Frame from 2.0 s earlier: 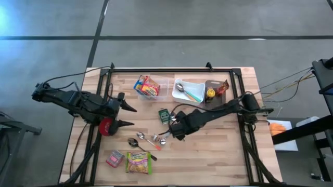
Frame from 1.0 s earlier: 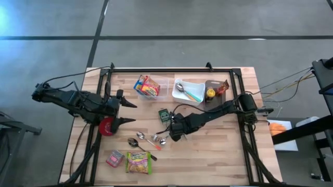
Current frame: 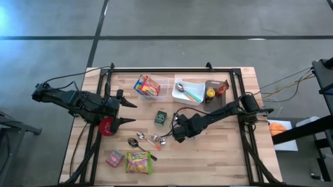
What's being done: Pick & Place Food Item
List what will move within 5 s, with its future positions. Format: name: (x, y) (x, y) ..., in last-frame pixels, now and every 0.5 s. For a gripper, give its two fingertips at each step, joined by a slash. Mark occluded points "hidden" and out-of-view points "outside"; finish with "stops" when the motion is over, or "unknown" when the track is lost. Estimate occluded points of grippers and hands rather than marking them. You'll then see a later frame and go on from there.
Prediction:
spoon with pale green handle: (185, 127) (186, 116) (187, 106) (188, 101) (189, 97) (190, 92) (189, 94) stops
robot's right gripper: (186, 127)/(186, 126) (186, 123)/(187, 122) (188, 107)/(188, 107) (191, 87)/(191, 87) (190, 91)/(190, 90) (189, 95)/(189, 95) (187, 97)/(188, 97) (186, 97)/(187, 97) (186, 98)/(186, 97) (185, 99)/(187, 97) (184, 100)/(189, 95)

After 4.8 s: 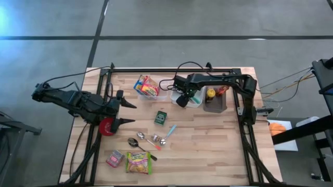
robot's left gripper: (137, 108)/(135, 120) (137, 108)/(135, 120) (137, 108)/(135, 120) (138, 117)/(139, 124) (129, 140)/(133, 145) (123, 149)/(127, 156) (124, 149)/(129, 157) (126, 150)/(130, 157) (129, 155)/(130, 157) (131, 156)/(131, 157) (133, 157)/(133, 157)
robot's right gripper: (184, 100)/(188, 96) (183, 98)/(189, 93) (183, 95)/(188, 90) (181, 119)/(186, 111) (182, 120)/(187, 113) (182, 123)/(187, 116) stops

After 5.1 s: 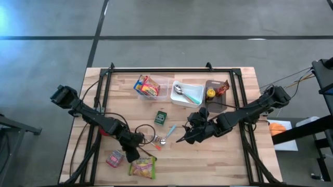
green noodle packet: (142, 167) (143, 166) (143, 165) (143, 165) (142, 164) (142, 164) (145, 163) (144, 147) (148, 132) (150, 98) (156, 89)
robot's left gripper: (134, 156)/(134, 156) (136, 153)/(136, 153) (135, 150)/(136, 153) (132, 152)/(134, 158) (133, 154)/(135, 158) (135, 156)/(135, 157) (139, 156)/(139, 156) (141, 148)/(141, 148) (145, 130)/(145, 130) (147, 100)/(147, 100) (153, 83)/(153, 83)

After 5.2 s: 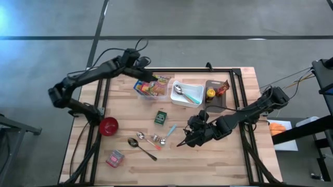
robot's left gripper: (157, 80)/(157, 80) (156, 81)/(156, 81) (154, 82)/(154, 82) (157, 84)/(157, 84) (156, 83)/(157, 83) (158, 85)/(160, 85) (150, 89)/(152, 90) (135, 104)/(138, 108) (130, 114)/(133, 119) (122, 117)/(127, 123) (114, 132)/(123, 142)

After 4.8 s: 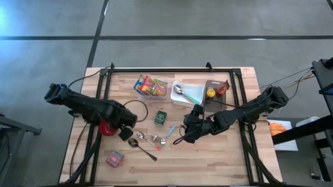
pink box: (115, 158) (115, 158) (115, 158) hidden hidden hidden (115, 159) (122, 155) (138, 144) (155, 128) (158, 118)
robot's left gripper: (116, 126)/(123, 134) (110, 141)/(119, 151) (106, 149)/(116, 158) (112, 154)/(121, 164) (112, 152)/(120, 162) (114, 154)/(122, 163) (114, 157)/(120, 164) (121, 158)/(127, 165) (139, 141)/(143, 150) (157, 125)/(159, 133) (164, 115)/(163, 123)
robot's right gripper: (181, 125)/(184, 117) (181, 125)/(184, 117) (181, 125)/(184, 117) (181, 125)/(184, 117) (181, 125)/(184, 117) (181, 125)/(184, 117) (181, 125)/(184, 117) (181, 125)/(184, 117) (181, 124)/(184, 115) (178, 126)/(180, 117) (167, 128)/(170, 119)

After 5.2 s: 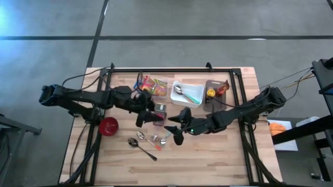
pink box: (159, 114) (158, 97) (157, 94) (156, 95) (156, 94) (155, 94) (155, 97) (154, 97) (153, 98) stops
robot's left gripper: (164, 112)/(163, 119) (164, 93)/(161, 96) (163, 91)/(159, 94) (162, 92)/(159, 95) (162, 93)/(158, 96) (162, 94)/(157, 97) (161, 96)/(156, 99) (161, 95)/(156, 99) (161, 96)/(155, 99) (160, 97)/(154, 100) (159, 99)/(153, 103)
robot's right gripper: (164, 127)/(168, 120) (165, 124)/(170, 114) (154, 114)/(162, 106) (152, 112)/(160, 104) (150, 110)/(158, 102) (151, 109)/(159, 101) (149, 117)/(157, 108) (150, 116)/(157, 107) (147, 119)/(159, 105) (147, 111)/(159, 98) (147, 107)/(157, 97)

